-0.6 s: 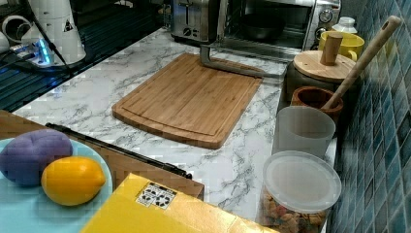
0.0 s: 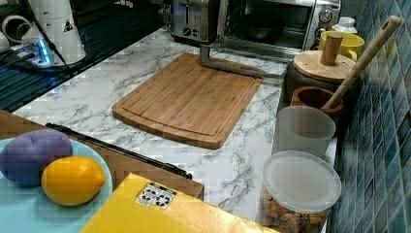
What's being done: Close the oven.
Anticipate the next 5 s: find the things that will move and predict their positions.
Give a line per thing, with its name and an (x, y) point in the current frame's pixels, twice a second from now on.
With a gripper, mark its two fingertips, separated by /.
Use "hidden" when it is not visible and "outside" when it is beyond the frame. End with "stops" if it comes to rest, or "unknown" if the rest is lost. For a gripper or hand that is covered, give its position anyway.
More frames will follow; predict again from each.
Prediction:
toaster oven door: (249, 57) (249, 57) (249, 57) (249, 57) (249, 57) (249, 57) (249, 57) (249, 57) (250, 53) (252, 47) (254, 42)
robot gripper: outside outside outside outside outside (217, 68)/(223, 70) (225, 66)/(230, 67) (231, 65)/(236, 66) (233, 58)/(239, 60) (235, 50)/(241, 51) (239, 42)/(245, 43)

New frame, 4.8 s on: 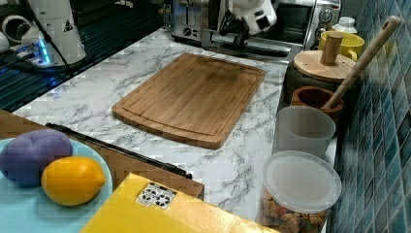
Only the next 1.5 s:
toaster oven door: (253, 44) (255, 39) (257, 34) (258, 29)
robot gripper: (236, 45)/(242, 46) (243, 37)/(248, 38) (249, 29)/(254, 30) (255, 22)/(260, 22)

